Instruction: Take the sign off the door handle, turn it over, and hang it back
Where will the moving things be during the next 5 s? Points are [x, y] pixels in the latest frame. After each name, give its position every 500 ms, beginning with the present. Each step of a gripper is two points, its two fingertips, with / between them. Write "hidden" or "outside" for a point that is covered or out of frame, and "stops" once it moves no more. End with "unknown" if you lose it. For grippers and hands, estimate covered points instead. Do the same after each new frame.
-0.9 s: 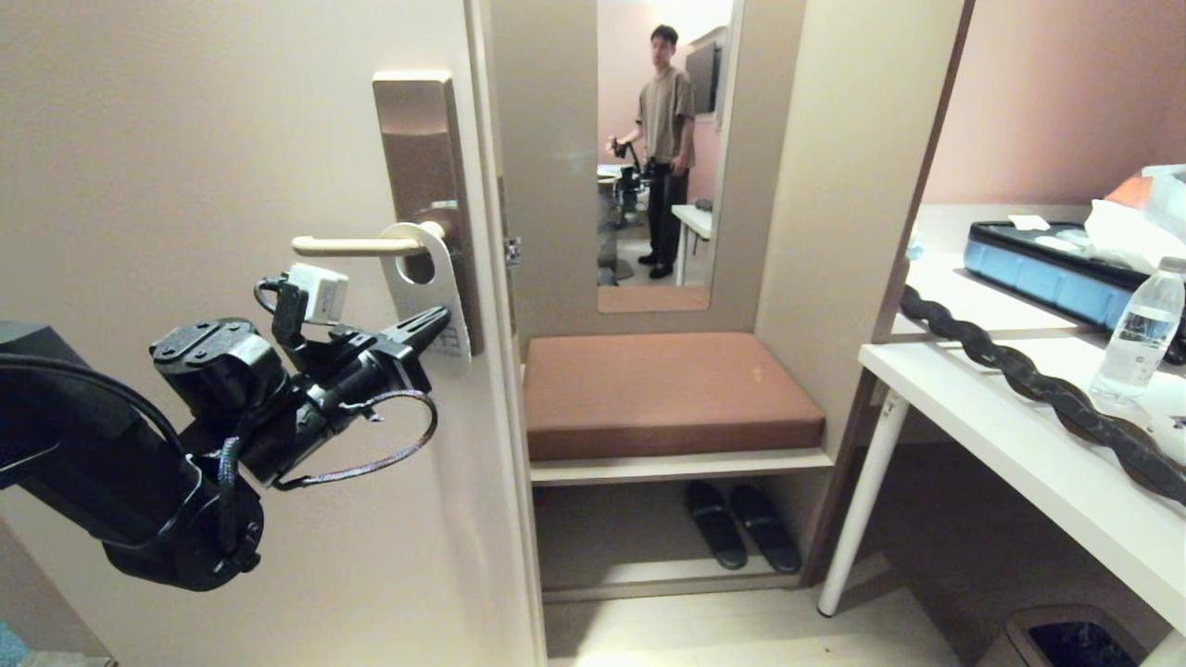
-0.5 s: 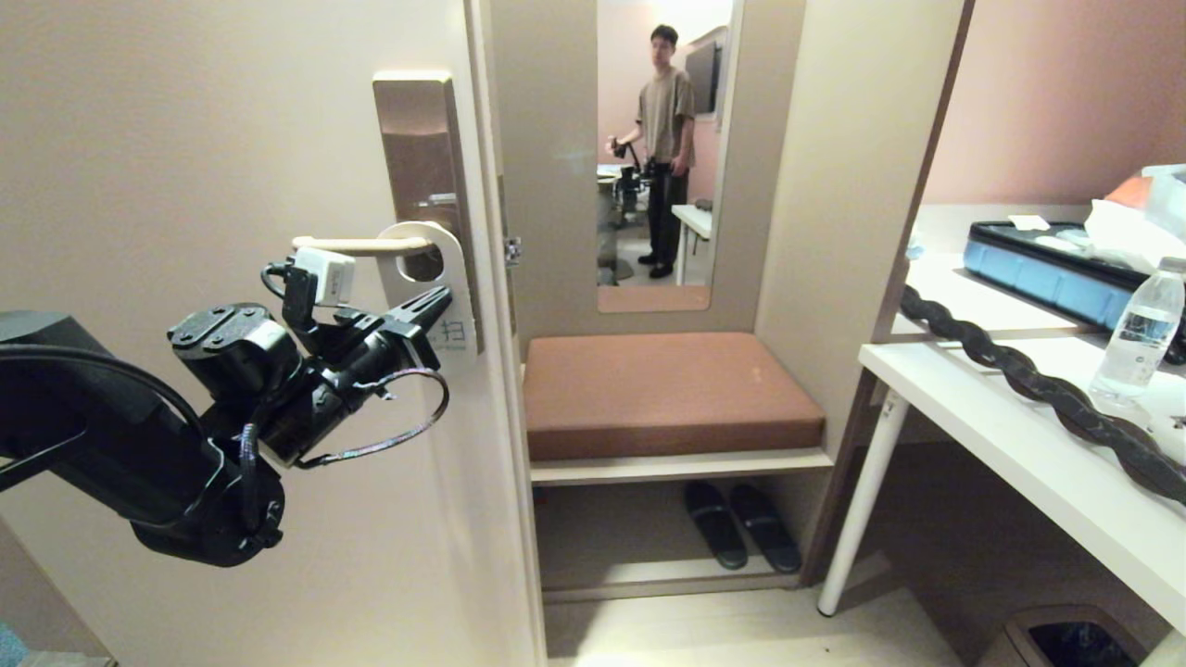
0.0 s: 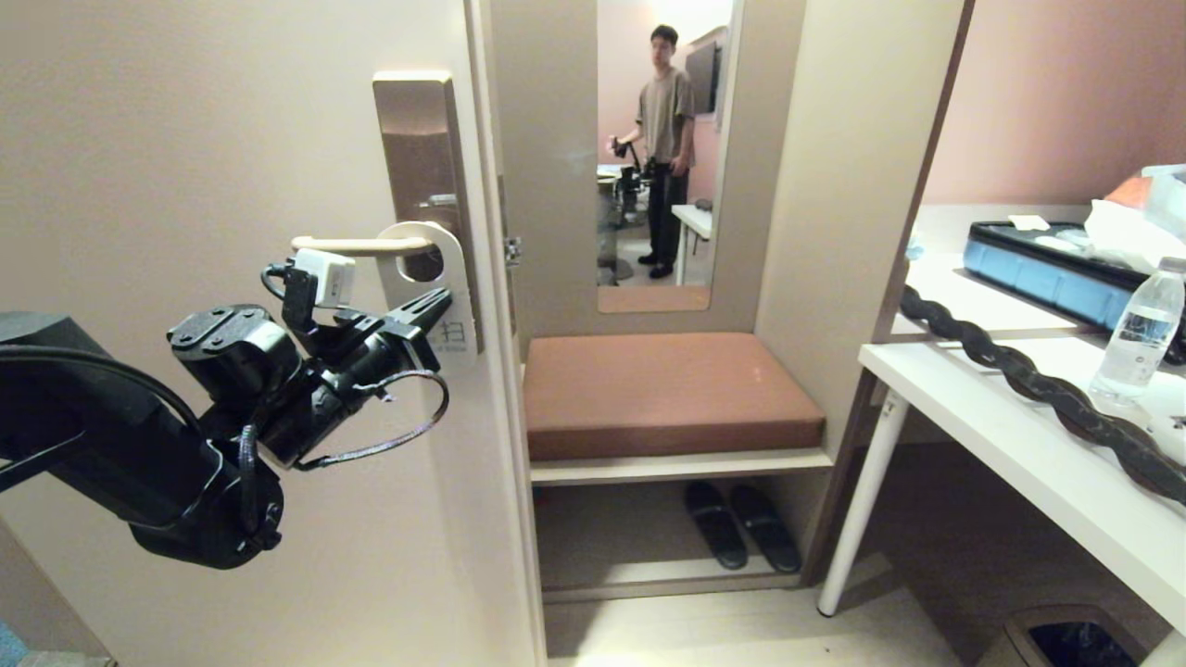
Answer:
robot's left gripper: [444, 295]/[446, 296] [434, 315]/[436, 315] [408, 344]/[409, 345] [362, 362]/[363, 363] [299, 403]/[301, 403] [196, 422]/[198, 423] [68, 566]/[72, 566] outside outside outside outside

